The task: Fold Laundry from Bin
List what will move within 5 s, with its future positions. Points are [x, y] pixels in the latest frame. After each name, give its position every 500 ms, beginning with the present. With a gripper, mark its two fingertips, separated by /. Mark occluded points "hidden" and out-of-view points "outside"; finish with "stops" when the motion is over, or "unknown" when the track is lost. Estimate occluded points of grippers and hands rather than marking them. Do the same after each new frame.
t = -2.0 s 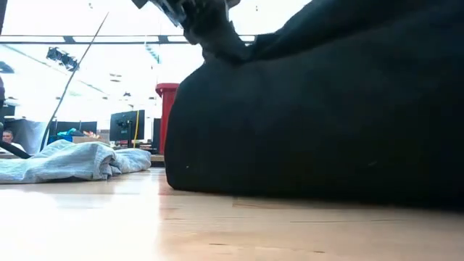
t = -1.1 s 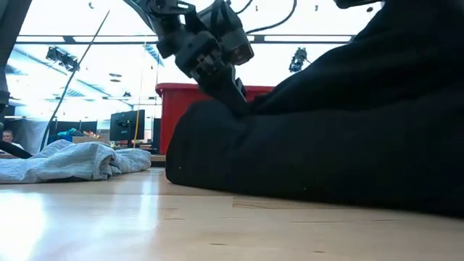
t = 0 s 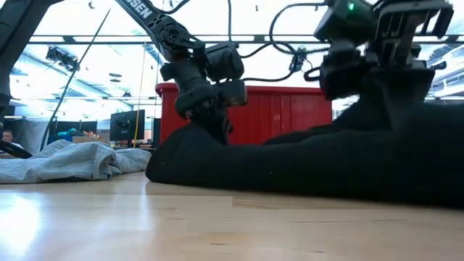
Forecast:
black garment: [326, 158] [324, 160] [322, 161] [320, 162] [315, 164] [313, 165] stops
robot's left gripper: [230, 161]/[229, 160] [230, 161]/[229, 160] [243, 103]/[236, 98] [245, 131]/[236, 142] [226, 152]/[215, 155] [238, 146]/[231, 149] [220, 144]/[218, 152] [241, 98]/[236, 98] [224, 133]/[201, 146] [207, 154]/[176, 173] [187, 160]/[145, 180]
robot's right gripper: [402, 135]/[402, 137] [392, 167]/[390, 176] [410, 138]/[404, 154] [367, 105]/[371, 114] [300, 135]/[301, 137] [313, 179]/[317, 177] [320, 184]/[320, 180] [315, 183]/[317, 179] [297, 174]/[302, 172] [292, 169]/[298, 168] [291, 167]/[297, 167]

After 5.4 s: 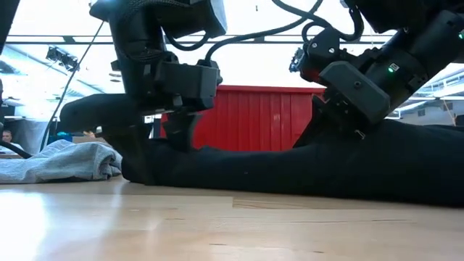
black garment: [308, 165] [290, 156] [277, 146] [271, 139] [250, 122] [224, 116] [192, 115] [174, 109] [257, 83] [295, 51] [314, 76]
robot's left gripper: [182, 176]/[149, 195] [159, 151]/[156, 153] [173, 116]/[171, 115] [174, 106]/[173, 105] [169, 77]/[167, 74] [166, 62]/[164, 59] [152, 62]/[134, 41] [168, 30]/outside [143, 45]/[135, 33] [112, 48]/[104, 44] [160, 54]/[159, 54]
robot's right gripper: [287, 164]/[293, 164] [275, 90]/[279, 99] [237, 50]/[243, 47] [209, 76]/[236, 69] [265, 141]/[282, 122] [269, 146]/[280, 136] [283, 145]/[284, 142] [268, 120]/[270, 119] [264, 27]/[266, 24] outside [329, 24]/[330, 20]

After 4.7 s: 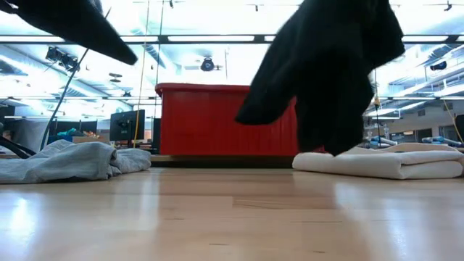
black garment: [326, 58] [305, 89] [284, 120] [255, 45] [258, 34] [267, 30] [275, 12] [281, 12] [282, 50] [271, 91] [253, 120]
robot's left gripper: [133, 60]/[130, 59] [168, 52]/[169, 51] [173, 25]/[173, 20] [162, 57]/[155, 46] [171, 51]/[168, 47] [225, 6]/outside [267, 22]/[275, 12] outside outside outside outside
robot's right gripper: [319, 11]/[320, 8] [316, 39]/[317, 35] [260, 66]/[261, 62] outside outside outside outside outside outside [246, 48]/[246, 47] [236, 79]/[235, 76]

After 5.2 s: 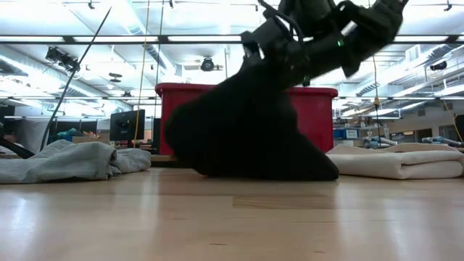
black garment: [245, 132] [260, 133] [310, 146] [342, 132] [357, 134] [357, 144] [328, 146] [246, 149] [181, 146] stops
robot's left gripper: outside [176, 7]/outside [233, 93]/[231, 91] [255, 95]/[250, 91] [274, 144]/[268, 140] [272, 184]/[268, 184] [247, 166]/[239, 166] [240, 69]/[233, 55] [216, 92]/[210, 81] [203, 87]/[196, 80] [201, 92]/[196, 87]
robot's right gripper: [217, 99]/[216, 95] [225, 100]/[226, 97] [257, 144]/[255, 132] [293, 137]/[281, 123] [313, 128]/[298, 113] [426, 138]/[381, 124] outside [317, 179]/[316, 168] [311, 147]/[308, 138] [250, 130]/[249, 114] [238, 156]/[235, 142]

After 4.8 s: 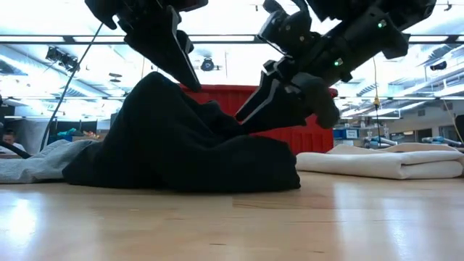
black garment: [181, 146] [184, 144] [231, 141] [285, 141] [314, 144] [337, 148] [335, 147] [288, 157] [267, 162] [262, 163] [262, 164]
robot's left gripper: [198, 91]/[193, 86] [199, 93]/[195, 89] [216, 47]/[208, 42] [225, 61]/[217, 59] [237, 71]/[231, 66] [254, 74]/[249, 66] [244, 62]/[239, 43] [227, 42]/[215, 12] [182, 96]/[167, 74] [180, 104]/[175, 108] [181, 59]/[173, 77]
robot's right gripper: [242, 131]/[239, 119] [233, 135]/[233, 132] [253, 66]/[253, 65] [292, 56]/[292, 54] [359, 114]/[358, 112] [422, 163]/[397, 146] [415, 189]/[403, 171] [399, 89]/[364, 98] [333, 152]/[325, 139] [327, 147]/[319, 137] [326, 147]/[318, 137]

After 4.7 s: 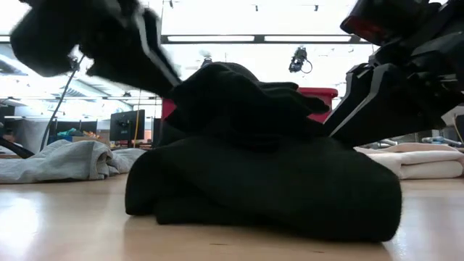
black garment: [260, 163] [264, 164] [268, 166] [257, 162] [198, 142] [194, 143] [192, 144] [192, 144] [196, 142] [217, 136] [225, 134]
robot's left gripper: [185, 93]/[181, 102] [191, 82]/[179, 101] [216, 109]/[200, 130] [238, 66]/[237, 67] [214, 57]/[208, 57] [204, 160]/[179, 176] [190, 8]/outside [186, 67]/[153, 52] [189, 68]/[160, 56] outside outside
robot's right gripper: [327, 147]/[319, 137] [324, 146]/[317, 136] [325, 147]/[318, 138] [315, 134]/[311, 127] [310, 141]/[308, 132] [310, 143]/[308, 135] [341, 122]/[332, 119] [384, 107]/[359, 91] [302, 117]/[287, 101] outside [345, 122]/[283, 115]

